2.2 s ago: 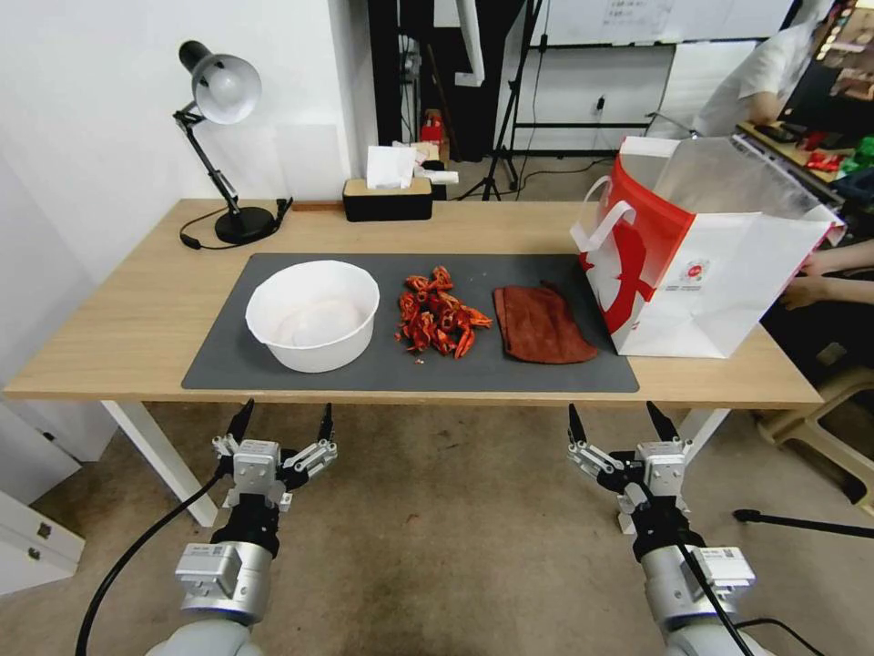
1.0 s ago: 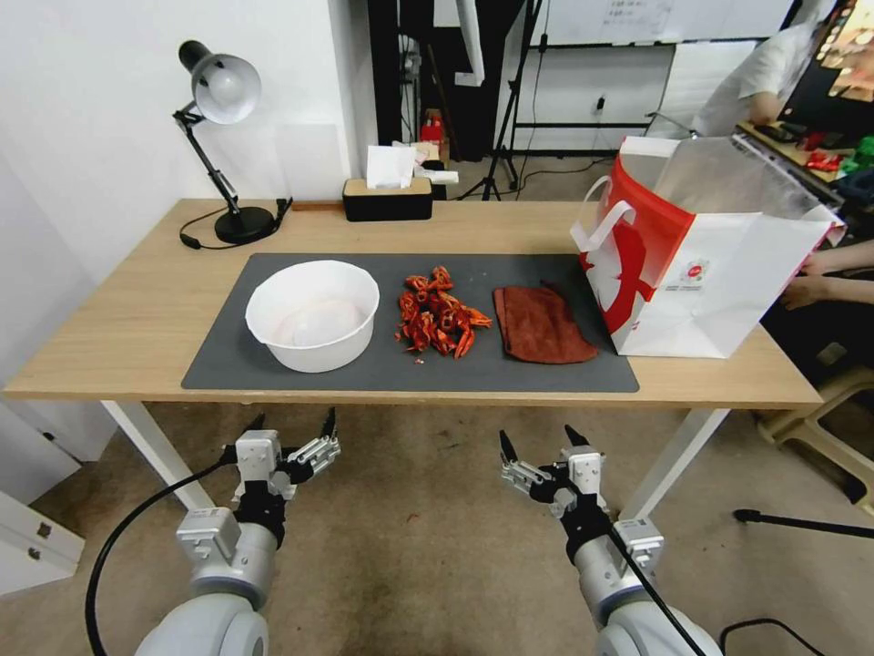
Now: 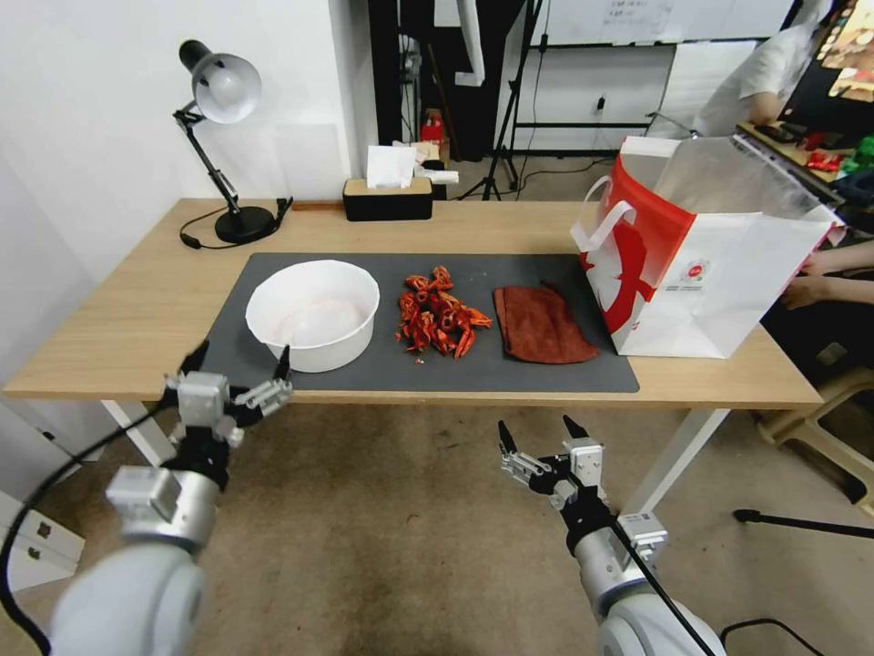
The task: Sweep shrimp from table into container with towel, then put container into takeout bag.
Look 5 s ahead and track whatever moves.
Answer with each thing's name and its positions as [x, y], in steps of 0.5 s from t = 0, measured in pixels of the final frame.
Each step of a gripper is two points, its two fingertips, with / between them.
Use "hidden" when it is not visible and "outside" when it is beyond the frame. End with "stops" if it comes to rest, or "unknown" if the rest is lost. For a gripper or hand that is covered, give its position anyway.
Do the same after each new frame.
white plastic container: [313, 316] [313, 316] [313, 316] [313, 316] [313, 316] [313, 316] [318, 308] [316, 307] [315, 339] [332, 410] [349, 481]
robot's left gripper: [206, 339]/[284, 347] [244, 248]/[290, 303] [286, 308]/[274, 374] [295, 313]/[274, 371] [317, 325]/[293, 379] [321, 340]/[303, 378] [318, 357]/[315, 364] [309, 361]/[309, 361] [290, 410]/[289, 410] [307, 520]/[307, 520] [303, 549]/[303, 550]
robot's right gripper: [565, 418]/[503, 423] [565, 418]/[502, 423] [555, 426]/[494, 430] [557, 430]/[496, 434] [563, 434]/[502, 436] [562, 435]/[501, 438] [564, 434]/[503, 437] [564, 434]/[502, 437] [564, 432]/[502, 435] [572, 428]/[510, 431] [580, 421]/[515, 424]

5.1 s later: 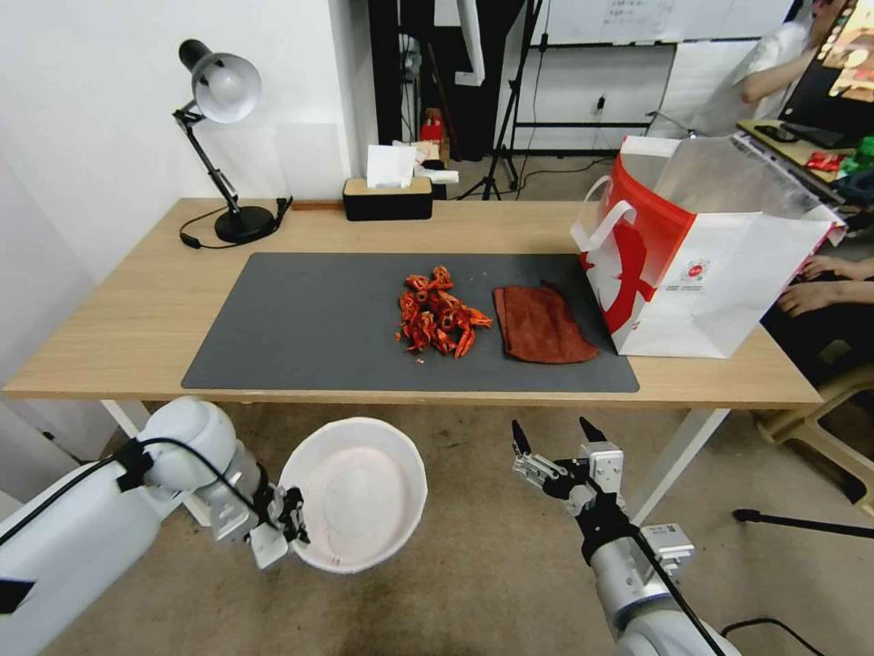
white plastic container: [352, 495] [387, 470] [415, 457] [415, 452] [411, 455] [411, 459] [411, 455] [408, 452] [406, 451] [403, 446] [400, 442]
reddish-brown towel: [542, 324] [542, 324] [542, 324] [542, 324] [542, 324] [542, 323] [537, 316] [503, 260] [474, 217] [472, 238] [469, 259]
robot's left gripper: [305, 538]/[305, 538] [361, 505]/[361, 505] [376, 501]/[376, 501] [376, 492]/[376, 492] [372, 500]/[372, 501] [373, 502]/[373, 502] [374, 500]/[373, 500] [373, 498]/[373, 498] [370, 496]/[370, 496] [377, 489]/[377, 489] [366, 477]/[366, 477]
robot's right gripper: [582, 420]/[516, 422] [586, 386]/[520, 388] [570, 327]/[510, 333] [572, 301]/[517, 305] [566, 309]/[513, 312] [557, 315]/[518, 315] [539, 308]/[534, 308] [502, 251]/[499, 252] [473, 210]/[471, 213] [472, 250]/[470, 252] [466, 268]/[464, 271]

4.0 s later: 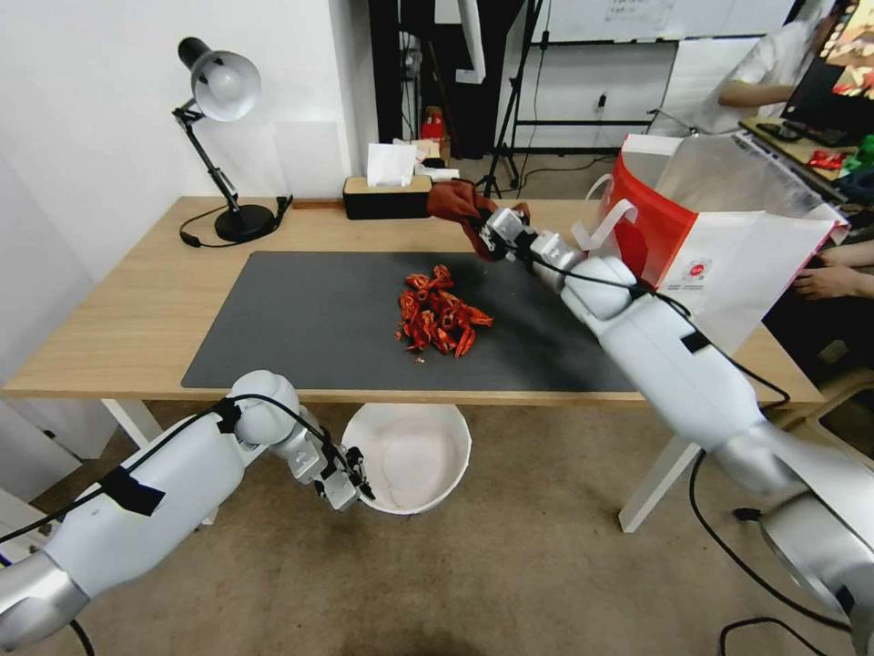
white plastic container: [406, 451] [403, 446] [400, 442] [397, 437] [410, 443] [423, 449] [434, 454] [432, 451] [432, 447] stops
reddish-brown towel: [474, 217] [472, 238] [469, 259] [467, 280] [470, 291] [473, 303] [478, 314] [482, 329] [478, 343] [480, 360] [484, 377]
pile of red shrimp: [438, 316] [438, 317] [438, 318] [438, 318] [439, 325] [440, 331] [442, 339] [442, 346] [437, 360] [427, 370] [422, 375]
robot's left gripper: [370, 496]/[370, 496] [377, 489]/[377, 489] [366, 477]/[366, 477] [359, 476]/[359, 476] [388, 480]/[388, 480] [394, 494]/[394, 494] [396, 495]/[396, 495] [393, 491]/[393, 491] [395, 489]/[395, 489] [396, 485]/[396, 485] [393, 482]/[393, 482]
robot's right gripper: [473, 210]/[471, 213] [472, 250]/[470, 252] [466, 268]/[464, 271] [465, 285]/[463, 287] [468, 294]/[467, 297] [469, 309]/[467, 312] [478, 323]/[476, 326] [478, 337]/[476, 341] [474, 353]/[472, 357] [476, 366]/[475, 370] [477, 376]/[475, 380]

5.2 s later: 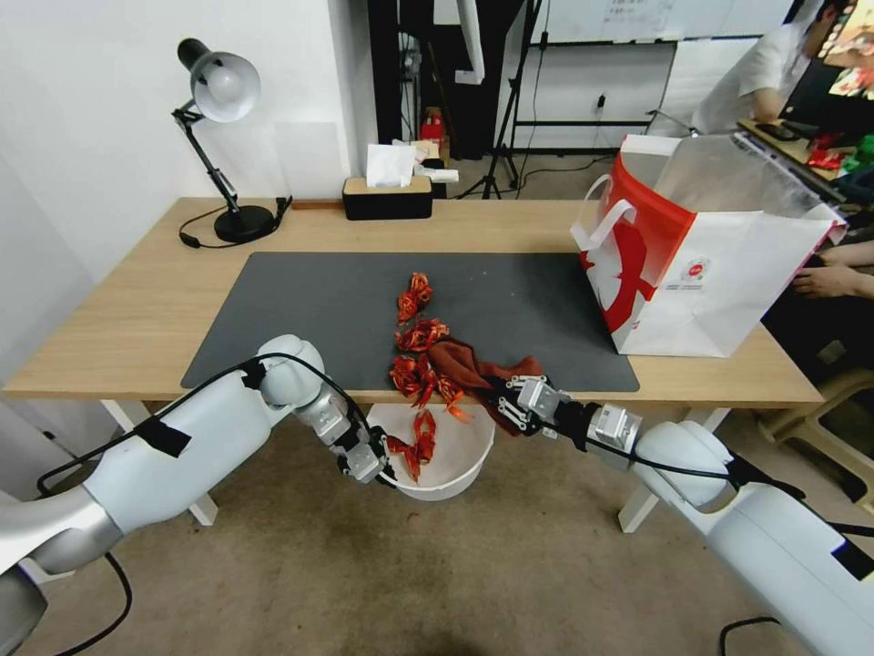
white plastic container: [429, 441] [428, 441] [427, 440] [427, 440] [426, 441] [414, 438] [407, 439] stops
reddish-brown towel: [485, 383] [478, 399] [471, 415] [457, 443] [455, 446] [457, 294] [433, 240] [432, 259] [428, 276] [423, 292] [418, 309]
pile of red shrimp: [422, 377] [422, 384] [422, 391] [422, 392] [422, 392] [417, 390] [414, 390] [415, 391] [414, 393] stops
robot's left gripper: [393, 483]/[393, 483] [390, 482]/[390, 482] [391, 480]/[391, 480] [390, 479]/[390, 480] [388, 482]/[388, 482] [377, 479]/[377, 479] [370, 480]/[370, 480] stops
robot's right gripper: [479, 383]/[477, 387] [474, 404]/[472, 408] [469, 418]/[467, 422] [462, 441]/[461, 445] [456, 440]/[455, 445] [466, 266]/[463, 269] [436, 237]/[434, 240] [436, 256]/[434, 258] [426, 277]/[425, 280] [426, 290]/[425, 293] [423, 312]/[422, 316]

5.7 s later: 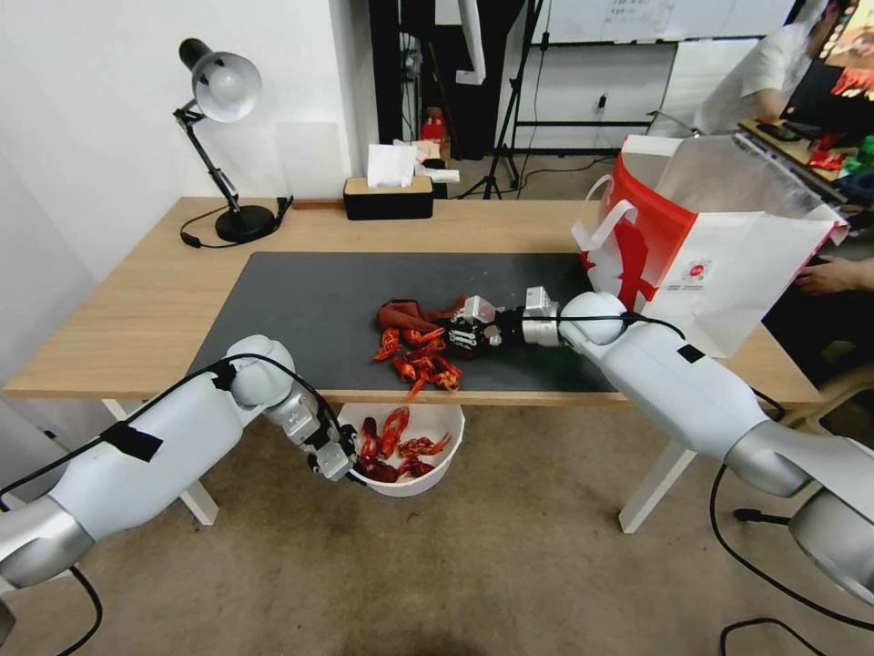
reddish-brown towel: [425, 324] [419, 332] [418, 339] [417, 341] [417, 346] [424, 351] [429, 359] [432, 369] [426, 386] [426, 407] [418, 411]
pile of red shrimp: [410, 405] [408, 409] [408, 413] [411, 420] [408, 428] [403, 432] [399, 433] [395, 435] [391, 443] [388, 448] [384, 448]
robot's right gripper: [430, 331]/[429, 334] [426, 338]/[425, 341] [423, 345]/[423, 348] [423, 345]/[422, 348] [421, 351]/[420, 354] [427, 354]/[427, 357] [434, 361]/[433, 365] [433, 377]/[432, 381] [430, 396]/[430, 400] [430, 411]/[430, 415] [423, 419]/[423, 424]

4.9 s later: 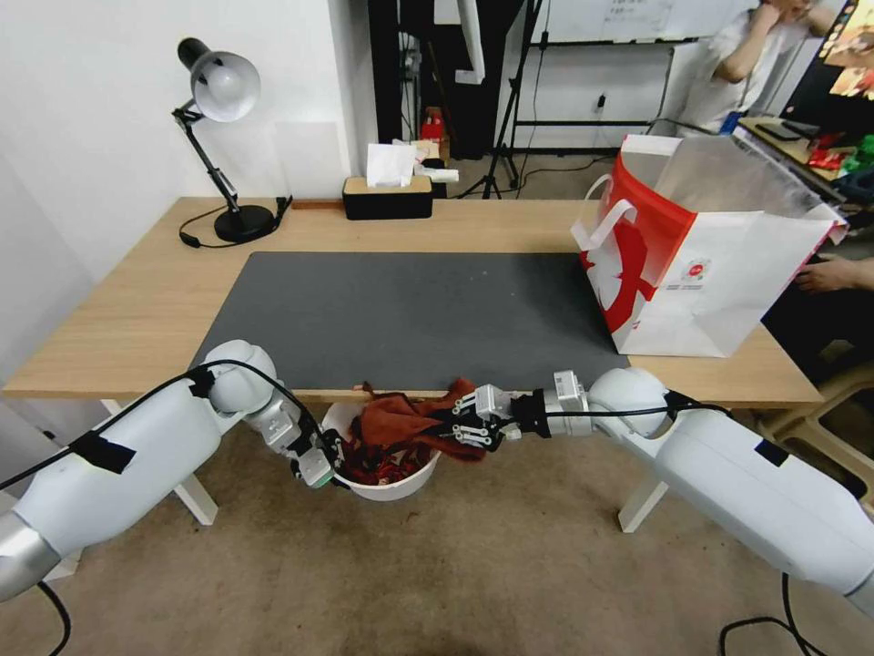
white plastic container: [385, 443] [379, 443] [373, 444] [367, 444] [361, 444] [359, 448] [362, 456] [360, 462] [357, 467] [354, 477] [349, 491]
reddish-brown towel: [419, 422] [413, 364] [407, 306] [395, 349] [384, 392] [400, 381] [457, 287] [476, 302] [494, 317] [501, 323] [501, 323]
pile of red shrimp: [385, 448] [380, 448] [374, 447] [368, 448] [363, 449] [361, 453] [365, 462] [362, 468] [359, 473] [356, 485] [352, 500]
robot's left gripper: [347, 483]/[347, 484] [345, 486]/[345, 486] [336, 487]/[336, 487] [332, 486]/[332, 487] [327, 486]/[327, 486] [323, 493]/[323, 493] [326, 504]/[326, 504] [324, 513]/[324, 513] [322, 512]/[321, 513] [316, 526]/[316, 526] [315, 537]/[314, 537]
robot's right gripper: [424, 424]/[423, 429] [434, 305]/[432, 308] [405, 306]/[403, 309] [373, 358]/[373, 361] [380, 410]/[380, 413] [388, 392]/[388, 396] [469, 282]/[466, 283] [512, 293]/[493, 294] [516, 291]/[468, 293] [576, 340]/[514, 352] [594, 460]/[532, 464]

